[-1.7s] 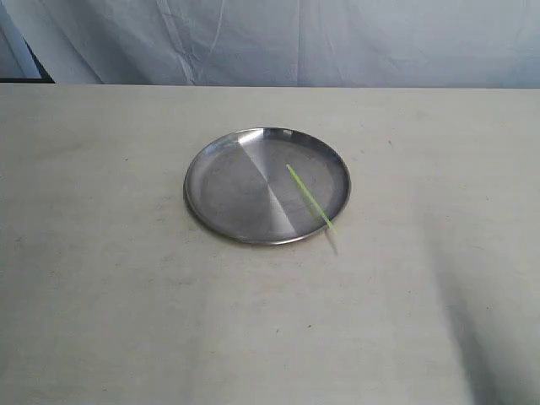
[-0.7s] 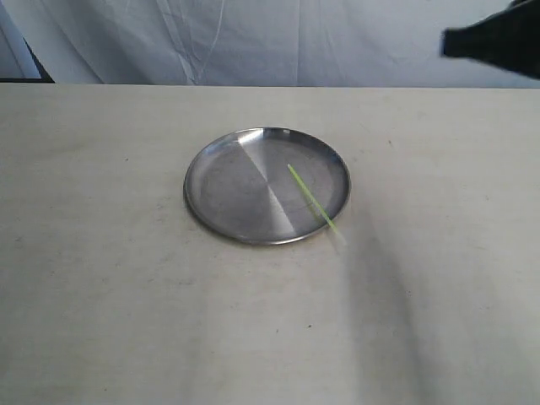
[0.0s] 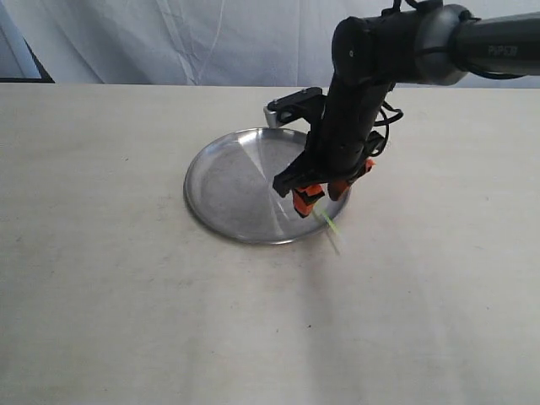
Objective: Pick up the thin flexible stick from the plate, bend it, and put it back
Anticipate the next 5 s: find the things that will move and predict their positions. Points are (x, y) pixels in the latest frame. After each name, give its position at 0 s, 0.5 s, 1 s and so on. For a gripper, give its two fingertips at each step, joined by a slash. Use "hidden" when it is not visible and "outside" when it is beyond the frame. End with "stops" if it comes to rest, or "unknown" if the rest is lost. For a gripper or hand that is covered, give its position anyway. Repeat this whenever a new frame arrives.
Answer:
thin green glow stick: (316, 203) (313, 181) (310, 158) (331, 175) (375, 238) (361, 266) (348, 269) (327, 258) (291, 262) (284, 231) (285, 190)
robot's left gripper: outside outside outside outside outside (182, 189)/(182, 189) (216, 163)/(216, 162) (273, 195)/(277, 179) (267, 136)/(284, 117) (283, 136)/(285, 134) (285, 118)/(286, 117)
robot's right gripper: (306, 214)/(339, 197) (307, 223)/(331, 211) (317, 202)/(319, 201) (320, 182)/(324, 180) (376, 265)/(379, 263) (352, 287)/(355, 286) (340, 279)/(343, 278) (311, 274)/(313, 273) (287, 300)/(289, 298) (276, 240)/(279, 239) (259, 251)/(269, 246)

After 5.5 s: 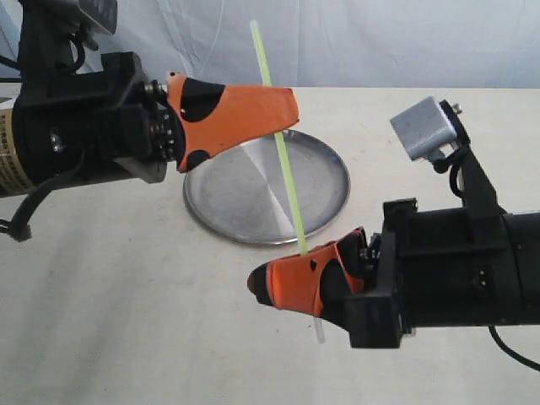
thin green glow stick: (289, 182) (287, 199) (284, 215) (299, 192) (312, 166) (306, 188) (304, 215) (309, 203) (304, 213) (306, 202) (313, 175)
robot's left gripper: (286, 103)/(287, 103) (283, 144)/(285, 145) (287, 132)/(289, 134) (282, 156)/(284, 159) (294, 70)/(295, 71) (289, 54)/(296, 57) (295, 85)/(296, 85) (287, 127)/(288, 128) (293, 108)/(293, 109) (294, 116)/(294, 117) (265, 26)/(287, 70)
robot's right gripper: (260, 282)/(262, 281) (294, 250)/(295, 250) (236, 297)/(237, 297) (295, 224)/(296, 223) (303, 256)/(304, 255) (298, 303)/(299, 302) (300, 291)/(301, 290) (311, 261)/(312, 260) (287, 300)/(288, 299) (331, 246)/(332, 245) (328, 224)/(330, 223)

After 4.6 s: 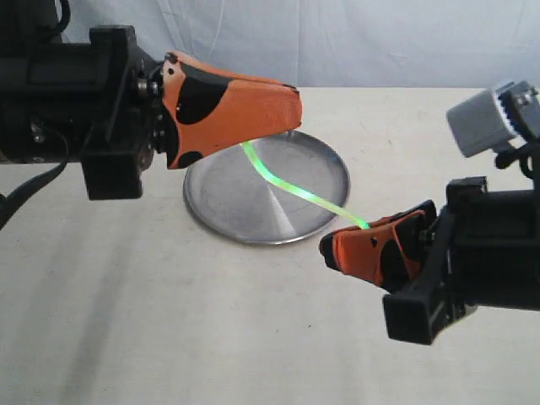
thin green glow stick: (307, 196) (314, 170) (295, 178) (276, 186) (267, 190) stops
robot's left gripper: (293, 105)/(293, 106) (252, 31)/(277, 78) outside outside outside outside outside outside outside outside outside
robot's right gripper: (330, 250)/(331, 249) (326, 218)/(327, 218) (296, 195)/(297, 195) (287, 186)/(298, 184) (294, 79)/(294, 79) (348, 195)/(348, 195) (463, 108)/(463, 108) outside outside stops

